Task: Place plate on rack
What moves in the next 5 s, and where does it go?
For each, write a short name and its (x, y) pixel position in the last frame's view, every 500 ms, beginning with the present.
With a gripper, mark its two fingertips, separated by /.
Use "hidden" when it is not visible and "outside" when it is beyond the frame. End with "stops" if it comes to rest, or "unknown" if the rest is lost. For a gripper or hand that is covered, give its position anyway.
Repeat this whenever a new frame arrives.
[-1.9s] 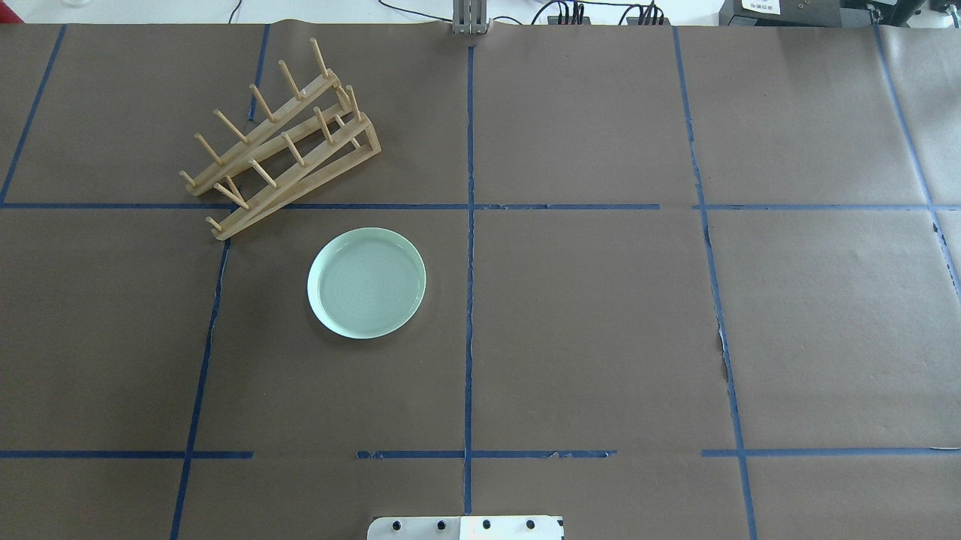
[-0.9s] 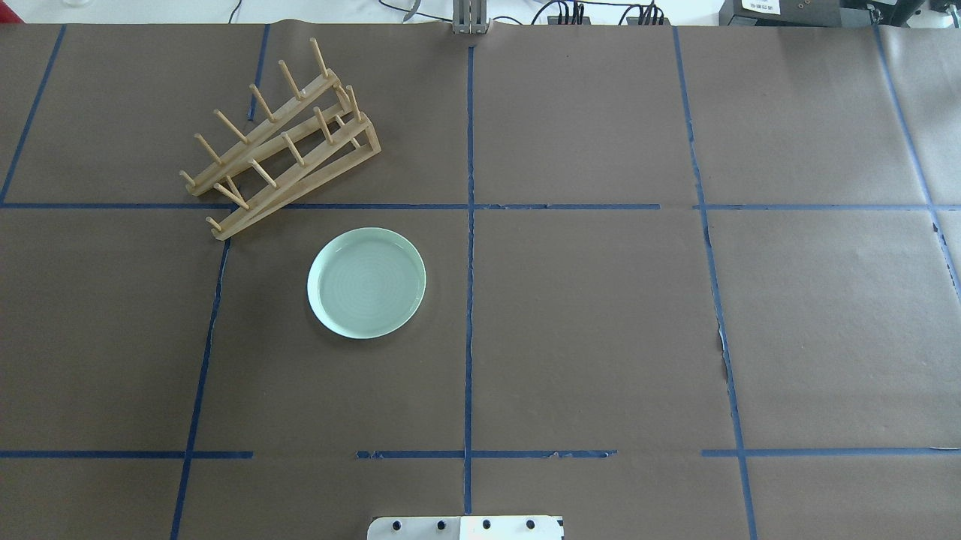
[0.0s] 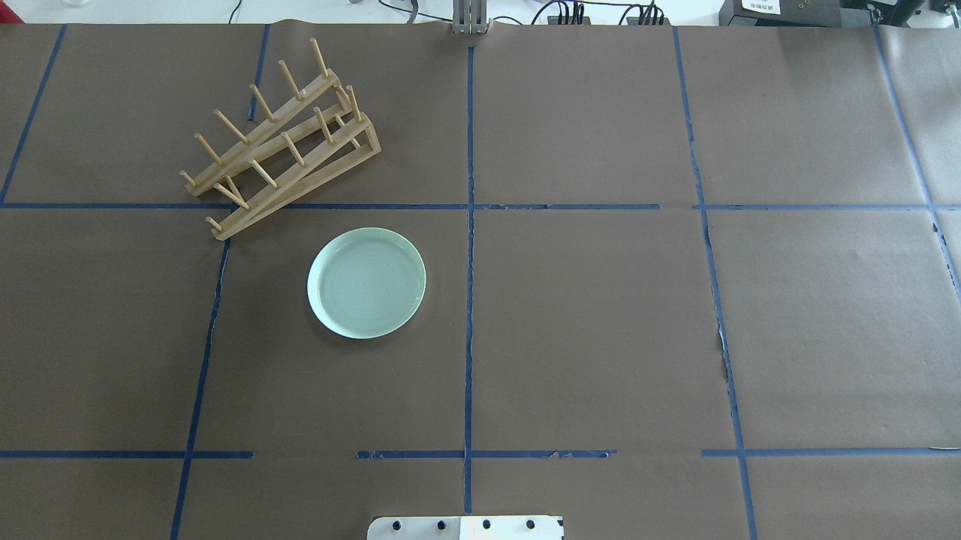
pale green plate: (366, 283) (366, 283) (366, 283) (366, 283) (366, 283) (366, 283) (366, 283) (365, 279) (362, 243) (344, 166) (325, 86)
robot's left gripper: outside outside/(58, 126) (225, 205)/(289, 185) (343, 279)/(402, 263) (391, 265)/(445, 252) (390, 263)/(441, 252) (397, 270)/(438, 261) (417, 269)/(423, 268) (423, 227)/(425, 226) (405, 108)/(407, 106) outside

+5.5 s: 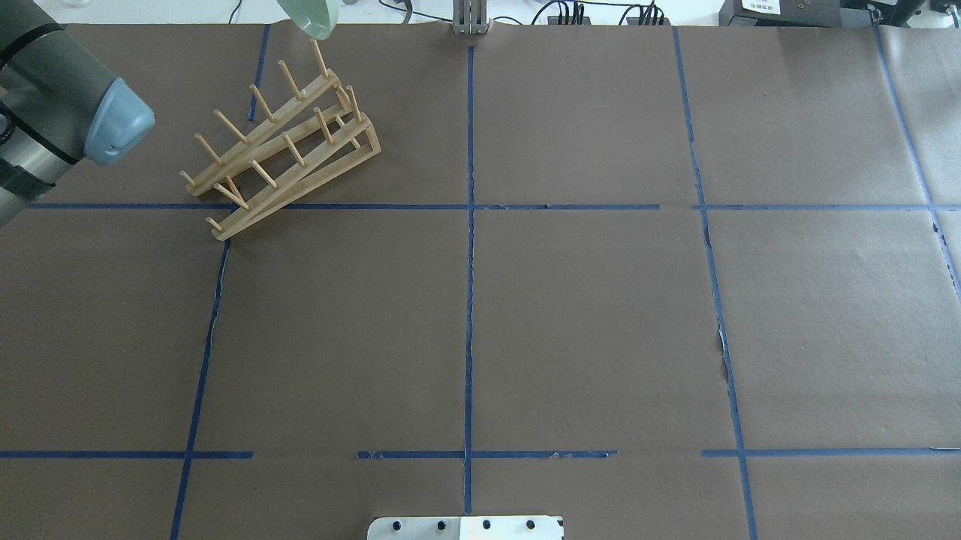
pale green plate: (305, 3) (302, 15) (299, 26) (300, 37) (308, 45) (315, 56) (322, 70) stops
robot's left gripper: outside outside outside outside outside (312, 6)/(312, 4) (322, 24)/(322, 22) (325, 30)/(326, 28) (322, 40)/(327, 24) (290, 32)/outside (203, 41)/(244, 10)

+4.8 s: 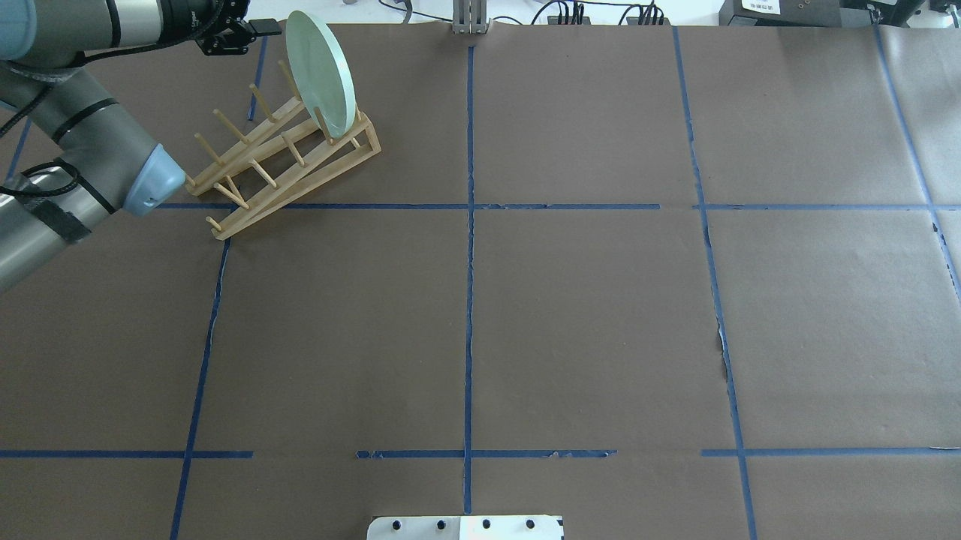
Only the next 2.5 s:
robot's left gripper: (240, 32)/outside (111, 71)/(161, 59) outside outside outside outside

